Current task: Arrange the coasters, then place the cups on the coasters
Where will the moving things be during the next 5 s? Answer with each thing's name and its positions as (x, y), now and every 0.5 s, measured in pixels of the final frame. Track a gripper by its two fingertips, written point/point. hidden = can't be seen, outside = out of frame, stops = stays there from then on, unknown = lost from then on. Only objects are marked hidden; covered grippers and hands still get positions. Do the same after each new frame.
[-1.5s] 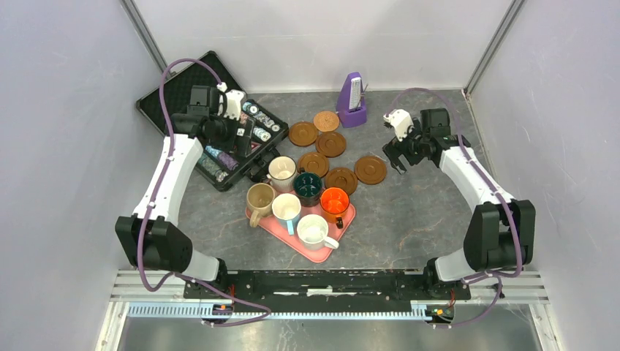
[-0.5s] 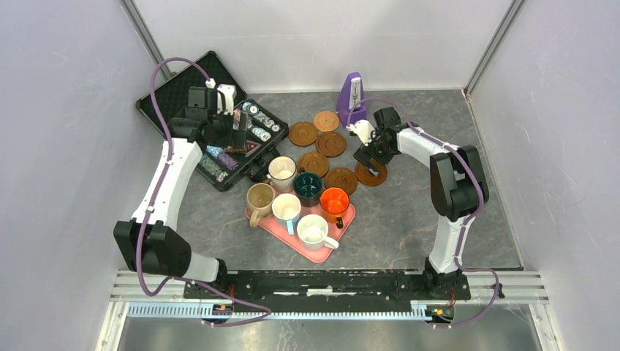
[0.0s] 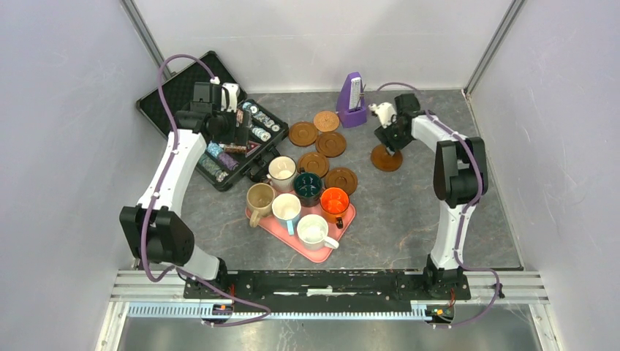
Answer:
dark brown wooden coaster: (387, 158) (395, 147) (403, 137) (408, 130) stops
dark brown wooden coaster: (330, 143) (330, 143) (330, 143) (330, 143) (330, 143) (331, 143) (334, 143) (371, 162) (423, 166) (447, 155) (450, 139)
robot's right gripper: (390, 153)/(401, 144) (410, 127)/(421, 122) (405, 122)/(418, 116) (358, 122)/(374, 111) (339, 138)/(356, 129) (332, 141)/(349, 132) (340, 143)/(353, 137) (371, 161)/(383, 156) (430, 172)/(443, 171) (456, 148)/(467, 148) (458, 131)/(469, 131)

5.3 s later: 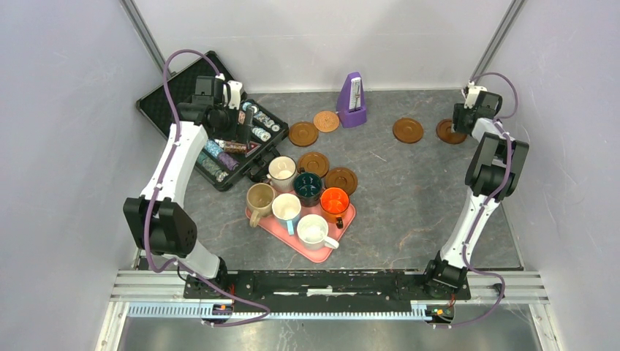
dark brown wooden coaster: (340, 181) (340, 181) (340, 181) (342, 181) (343, 180) (377, 178) (423, 175) (454, 172) stops
robot's left gripper: (221, 135)/(248, 140) (226, 135)/(252, 140) (230, 138)/(255, 145) (231, 142)/(256, 149) stops
robot's right gripper: (454, 128)/(468, 128) (444, 108)/(465, 106) (372, 158)/(389, 145) (348, 179)/(363, 162) (343, 181)/(355, 167) (384, 176)/(394, 168) (432, 177)/(444, 171) (459, 167)/(473, 162) (462, 169)/(476, 164) (456, 151)/(474, 145) (369, 118)/(385, 108)

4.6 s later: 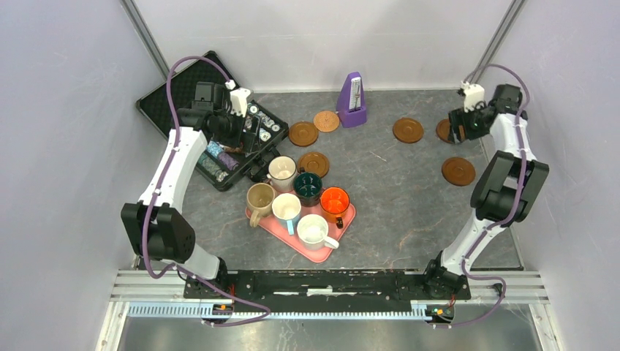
dark brown wooden coaster: (313, 165) (313, 165) (313, 165) (313, 165) (313, 165) (313, 165) (313, 165) (317, 167) (345, 184) (361, 193) (362, 193)
dark brown wooden coaster: (303, 134) (303, 134) (303, 134) (303, 134) (303, 134) (303, 134) (303, 134) (310, 140) (342, 157) (354, 164) (354, 164)
robot's left gripper: (235, 140)/(259, 148) (234, 141)/(258, 148) (255, 105)/(276, 115) (285, 108)/(300, 120) (293, 119)/(306, 129) (293, 121)/(306, 131) (297, 125)/(309, 134) (313, 141)/(320, 147) (349, 162)/(355, 170) (337, 131)/(349, 143) (308, 122)/(323, 134)
robot's right gripper: (447, 138)/(465, 132) (346, 121)/(361, 110) (323, 128)/(339, 116) (347, 131)/(363, 121) (355, 132)/(371, 122) (364, 133)/(380, 125) (366, 133)/(382, 125) (367, 136)/(383, 127) (382, 143)/(399, 136) (382, 154)/(399, 146) (365, 191)/(378, 177)

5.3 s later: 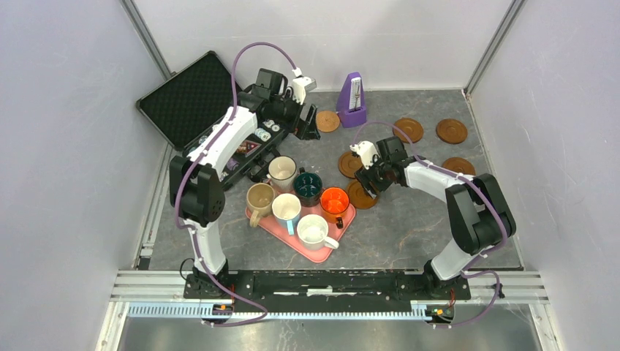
dark brown wooden coaster: (363, 194) (406, 200) (416, 190) (438, 202) (460, 218) (468, 219) stops
dark brown wooden coaster: (354, 164) (354, 164) (354, 164) (354, 164) (354, 164) (354, 164) (354, 164) (354, 164) (354, 164) (373, 169) (403, 175)
robot's left gripper: (304, 126)/(320, 137) (303, 126)/(319, 138) (302, 129)/(319, 140) (301, 134)/(318, 145) (300, 134)/(317, 145) (300, 135)/(317, 145) (299, 135)/(316, 145) (291, 133)/(310, 143) stops
robot's right gripper: (366, 192)/(378, 180) (409, 198)/(418, 191) (423, 183)/(431, 177) (450, 215)/(457, 209) (474, 217)/(483, 213) (480, 206)/(489, 201) (449, 168)/(468, 157) (370, 154)/(387, 140) (357, 163)/(373, 151) (377, 170)/(388, 163) (407, 173)/(418, 168)

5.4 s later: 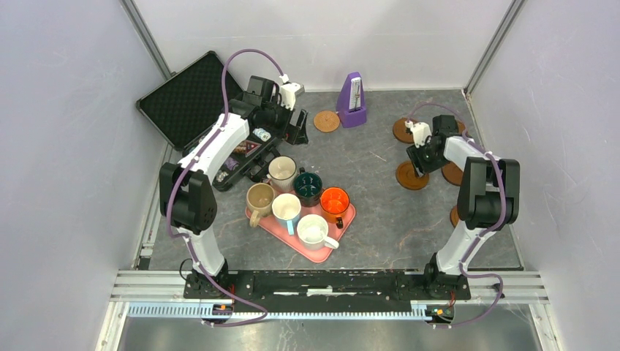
light tan coaster: (326, 121) (326, 121) (326, 121) (326, 121) (338, 142) (351, 167) (361, 181) (362, 181) (372, 189) (387, 201) (410, 212)
robot's left gripper: (289, 131)/(308, 141) (289, 132)/(308, 142) (288, 104)/(310, 112) (300, 105)/(322, 113) (303, 113)/(322, 124) (315, 145)/(332, 161) (349, 153)/(363, 172) (304, 112)/(323, 126) (290, 119)/(310, 131) (288, 120)/(308, 132) (289, 125)/(309, 137)
robot's right gripper: (417, 175)/(428, 169) (419, 173)/(433, 166) (411, 154)/(430, 147) (411, 150)/(430, 142) (411, 150)/(431, 142) (411, 150)/(430, 141) (406, 158)/(423, 150) (369, 169)/(382, 157) (358, 181)/(367, 169) (383, 200)/(389, 187) (407, 212)/(413, 200)

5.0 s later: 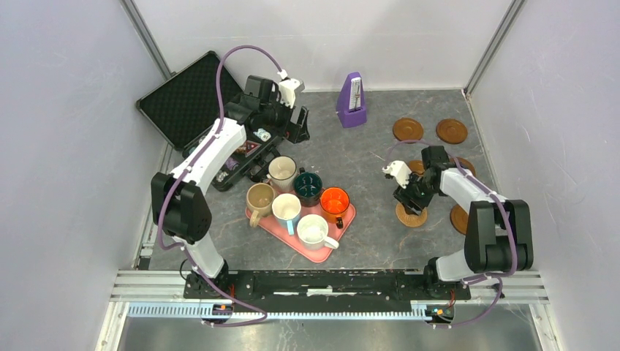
light tan coaster: (412, 213) (421, 219) (425, 222) stops
robot's left gripper: (289, 126)/(309, 137) (288, 130)/(308, 141) (284, 129)/(305, 140) (259, 138)/(283, 149) (252, 145)/(277, 156) (249, 148)/(274, 158) (250, 151)/(274, 161) (249, 152)/(274, 162) (252, 153)/(276, 163) (252, 149)/(276, 159) (253, 145)/(277, 155)
robot's right gripper: (407, 213)/(414, 201) (420, 220)/(426, 208) (411, 186)/(422, 168) (364, 214)/(370, 192) (350, 233)/(359, 212) (342, 230)/(357, 212) (337, 224)/(354, 206) (344, 221)/(354, 206) (344, 220)/(350, 208) (350, 219)/(352, 216) (370, 187)/(372, 184)

